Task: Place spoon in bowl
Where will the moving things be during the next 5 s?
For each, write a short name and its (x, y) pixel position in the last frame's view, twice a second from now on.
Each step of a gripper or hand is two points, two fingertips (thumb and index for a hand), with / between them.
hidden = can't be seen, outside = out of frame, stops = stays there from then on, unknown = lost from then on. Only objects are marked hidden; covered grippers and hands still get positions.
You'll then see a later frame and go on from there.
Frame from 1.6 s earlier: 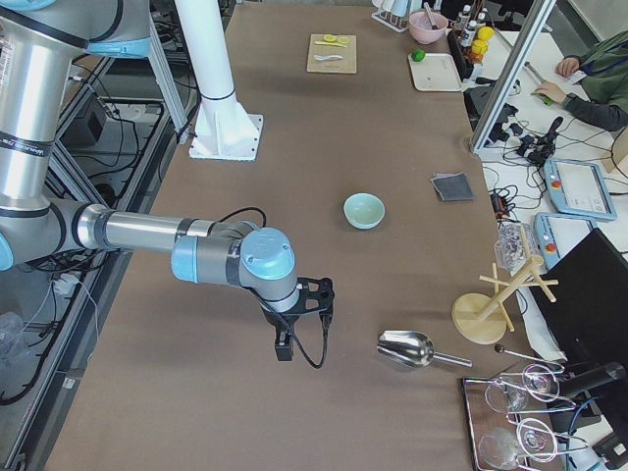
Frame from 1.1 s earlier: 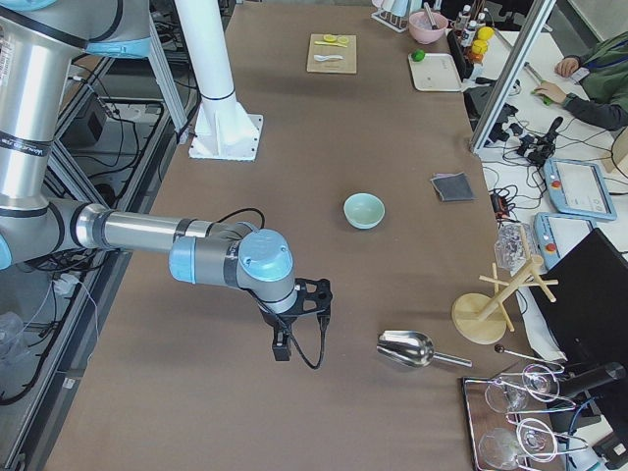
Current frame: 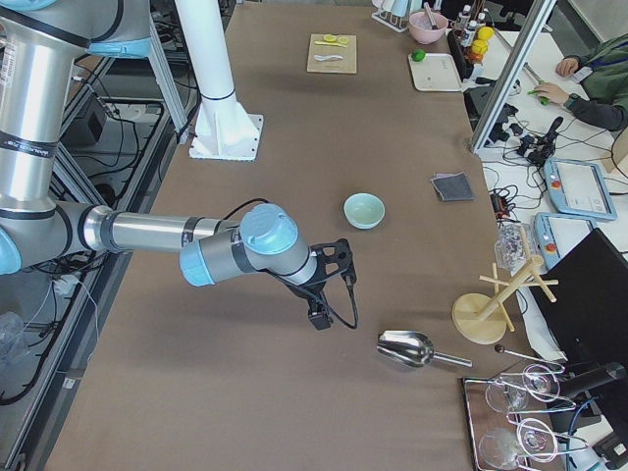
light green bowl: (364, 211) (364, 211) (364, 211) (364, 211) (362, 186) (361, 161) (352, 141) (344, 132) stops
hand on the right: (569, 74)/(563, 76) (579, 49)/(574, 48) (589, 25)/(585, 21) (602, 2)/(607, 0) (604, 6)/(610, 2) (606, 10)/(612, 3) stops
robot's left gripper: outside outside outside outside outside outside outside outside outside (347, 11)/(345, 12) (343, 34)/(343, 39)
robot's right gripper: (324, 285)/(330, 321) (360, 238)/(360, 270) (368, 213)/(364, 238) (361, 223)/(357, 238) (359, 223)/(358, 226) (361, 187)/(360, 188) (340, 150)/(340, 150) (338, 142)/(337, 143) (357, 127)/(349, 140) (375, 150)/(370, 170) (364, 199)/(366, 226)

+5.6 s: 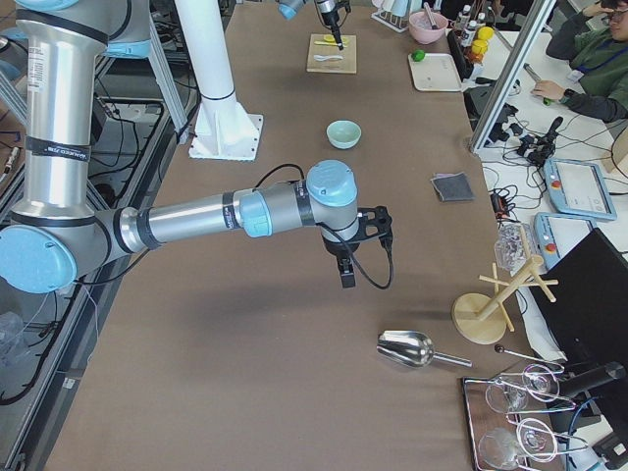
white spoon: (328, 58) (328, 58) (330, 67) (334, 82) (338, 97) (339, 108) (339, 118) (339, 128) stops
robot's left gripper: (342, 50)/(343, 56) (340, 59)/(340, 63) (338, 63)/(338, 66) (342, 66)/(342, 67) (350, 94)/(351, 94) (354, 117)/(354, 118) (348, 129)/(349, 130) (343, 114)/(346, 118) (343, 104)/(345, 108) stops
robot's right gripper: (344, 251)/(349, 283) (333, 266)/(337, 300) (331, 267)/(335, 302) (330, 268)/(334, 303) (325, 273)/(328, 308) (324, 275)/(327, 310) stops

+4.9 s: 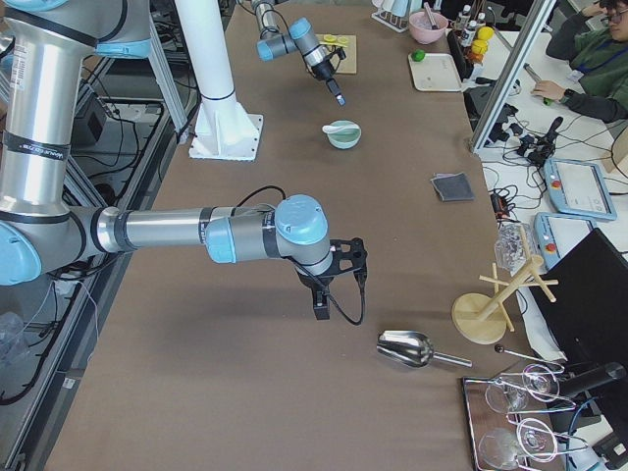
robot's left gripper: (342, 104)/(344, 108) (343, 100)/(345, 105) (353, 60)/(351, 69) (360, 10)/(353, 18) outside outside outside stops
robot's right gripper: (323, 277)/(326, 312) (323, 278)/(325, 313) (322, 279)/(325, 314) (320, 282)/(323, 317) (319, 296)/(322, 331) (319, 307)/(322, 343) (319, 309)/(321, 345) (326, 292)/(324, 329) (299, 305)/(301, 340) (289, 310)/(290, 346) (288, 310)/(288, 346)

